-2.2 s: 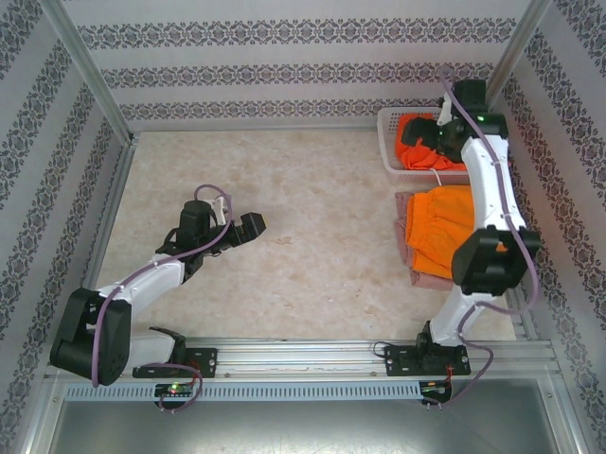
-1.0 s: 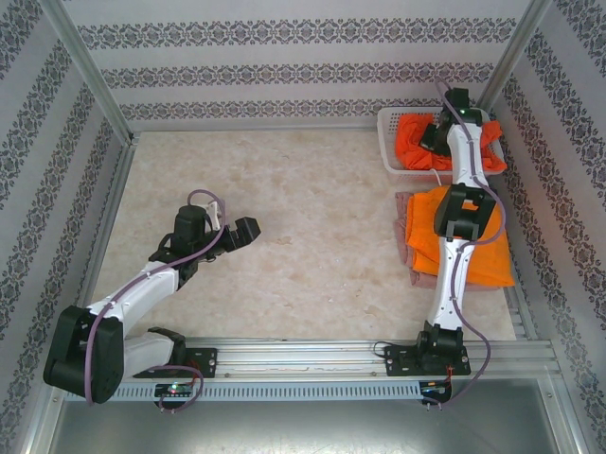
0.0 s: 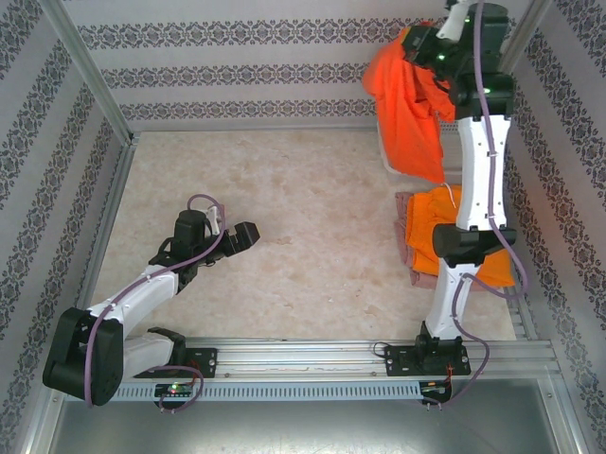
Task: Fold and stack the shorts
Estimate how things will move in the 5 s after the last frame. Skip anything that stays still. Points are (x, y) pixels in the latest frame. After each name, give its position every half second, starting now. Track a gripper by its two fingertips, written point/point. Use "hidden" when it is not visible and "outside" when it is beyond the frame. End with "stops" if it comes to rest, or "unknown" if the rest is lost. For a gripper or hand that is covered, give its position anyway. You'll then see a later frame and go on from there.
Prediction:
red-orange drawstring shorts: (410, 102) (360, 142) (307, 185) (258, 225) (255, 209) (252, 193) (252, 180) (260, 184) (269, 187) stops
robot's left gripper: (236, 240)/(258, 231) (233, 237)/(256, 228) (219, 228)/(244, 221) (215, 182)/(241, 172) (224, 161)/(249, 155) (251, 173)/(253, 173) (234, 87)/(234, 87) (322, 202)/(328, 211) (285, 170)/(309, 187) (254, 216)/(270, 211) (260, 220)/(271, 212)
robot's right gripper: (407, 35)/(407, 35) (331, 49)/(337, 50) (314, 135)/(343, 132) (327, 187)/(355, 186) (349, 204)/(379, 206) (352, 206)/(381, 209) (356, 199)/(385, 204) (380, 194)/(408, 204) (360, 211)/(387, 217) (336, 230)/(361, 228) (333, 228)/(354, 225)

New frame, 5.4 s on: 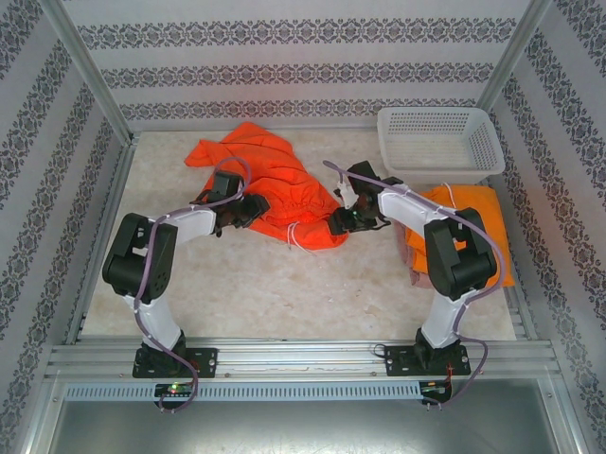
red-orange drawstring shorts: (270, 187) (261, 185) (207, 174) (124, 156) (205, 195) (253, 221) (265, 243) stops
robot's left gripper: (260, 213)/(267, 207) (250, 193)/(250, 193) (144, 113)/(145, 113) (51, 23)/(51, 23) (230, 58)/(230, 58) (306, 135)/(306, 135) (286, 106)/(309, 105) (232, 131)/(256, 127) (208, 189)/(221, 181) (219, 203)/(228, 197) (228, 199)/(229, 199)
robot's right gripper: (334, 231)/(349, 228) (334, 228)/(335, 228) (210, 210)/(210, 210) (138, 207)/(138, 207) (231, 214)/(231, 214) (323, 255)/(324, 255) (345, 282)/(364, 290) (329, 241)/(354, 240) (310, 250)/(331, 244) (311, 253)/(334, 247) (312, 254)/(335, 248)

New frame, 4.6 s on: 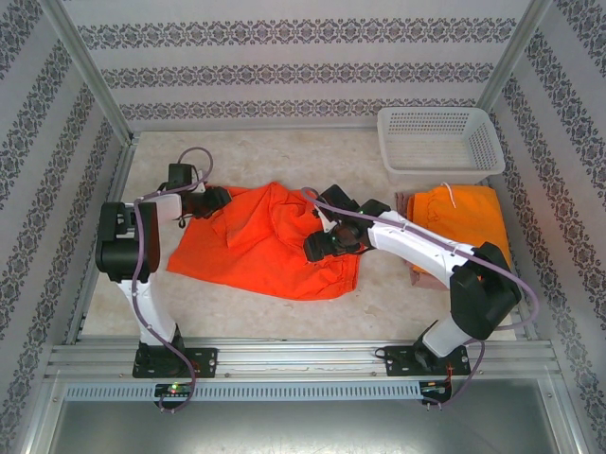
red-orange drawstring shorts: (265, 243) (265, 243) (263, 238) (262, 237) (261, 234) (258, 212) (259, 197) (263, 197) (263, 201) (263, 201) (265, 205)
robot's left gripper: (221, 206)/(229, 200) (228, 197)/(228, 197) (223, 174)/(223, 174) (223, 175)/(223, 175) (214, 160)/(214, 160) (183, 110)/(183, 110) (185, 98)/(185, 98) (182, 97)/(194, 92) (170, 112)/(194, 99) (192, 204)/(212, 188) (194, 217)/(215, 200)
robot's right gripper: (312, 253)/(335, 247) (311, 253)/(334, 247) (313, 262)/(331, 251) (322, 262)/(329, 257) (328, 234)/(328, 234) (346, 193)/(346, 193) (346, 163)/(347, 163) (348, 133)/(364, 135) (319, 133)/(340, 136) (311, 218)/(330, 222) (320, 243)/(338, 248)

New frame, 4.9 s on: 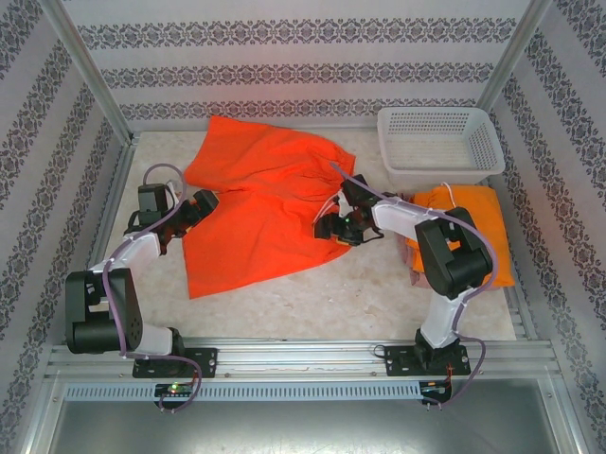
red-orange drawstring shorts: (264, 203) (270, 213) stops
robot's left gripper: (195, 217)/(215, 200) (191, 207)/(211, 191) (215, 244)/(234, 228) (214, 263)/(234, 246) (208, 250)/(229, 234) (183, 250)/(204, 228) (176, 289)/(189, 271) (182, 304)/(192, 290) (186, 298)/(193, 288) (187, 279)/(187, 279) (187, 278)/(187, 278)
robot's right gripper: (318, 237)/(336, 241) (317, 240)/(336, 247) (325, 184)/(349, 194) (329, 187)/(354, 192) (333, 187)/(359, 190) (331, 169)/(357, 176) (345, 189)/(369, 201) (349, 204)/(371, 217) (351, 211)/(373, 224) (353, 235)/(371, 248) (352, 241)/(366, 252)

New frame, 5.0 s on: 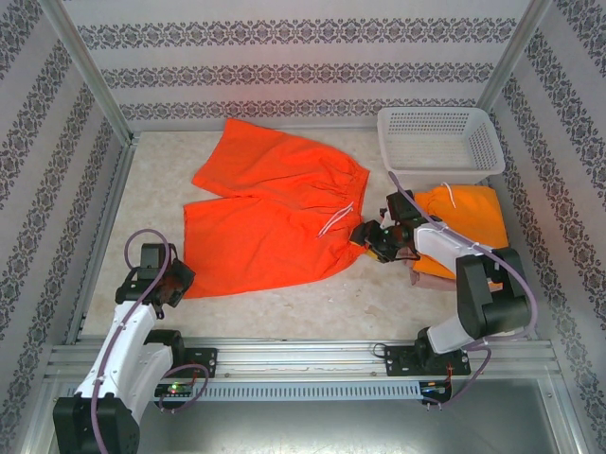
red-orange drawstring shorts: (272, 211) (272, 211) (272, 211) (271, 210) (271, 210) (270, 208) (269, 194) (255, 187) (253, 188) (258, 187) (262, 183)
robot's left gripper: (187, 278)/(187, 278) (182, 284)/(191, 273) (180, 293)/(192, 276) (184, 303)/(195, 288) (189, 297)/(195, 289) (190, 288)/(190, 288) (170, 245)/(170, 245) (142, 201)/(142, 201) (142, 172)/(142, 172) (165, 134)/(165, 134) (190, 119)/(190, 119)
robot's right gripper: (352, 241)/(366, 252) (355, 242)/(368, 252) (356, 247)/(362, 251) (357, 244)/(357, 244) (355, 246)/(356, 246) (354, 245)/(355, 245) (353, 231)/(353, 231) (350, 211)/(350, 211) (346, 217)/(346, 217) (351, 212)/(351, 212) (356, 204)/(357, 204)

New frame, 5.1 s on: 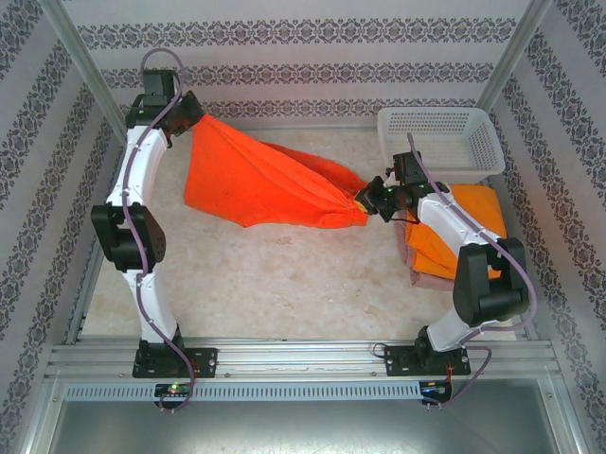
red-orange drawstring shorts: (263, 182) (266, 179) (276, 184) (276, 184) (276, 185) (276, 200) (270, 230) stops
robot's left gripper: (195, 111)/(195, 111) (210, 109)/(210, 109) (199, 101)/(219, 85) (209, 158)/(227, 138) (219, 187)/(236, 169) (214, 210)/(233, 191) (204, 248)/(225, 228) (207, 204)/(227, 184) (217, 194)/(236, 173) (222, 181)/(240, 161) (220, 181)/(239, 162)
robot's right gripper: (357, 201)/(357, 202) (360, 201)/(360, 202) (373, 160)/(380, 187) (335, 168)/(347, 193) (327, 183)/(343, 207) (330, 201)/(347, 223) (327, 229)/(347, 250) (318, 194)/(338, 214) (314, 192)/(333, 213) (320, 188)/(338, 209) (323, 186)/(340, 209)

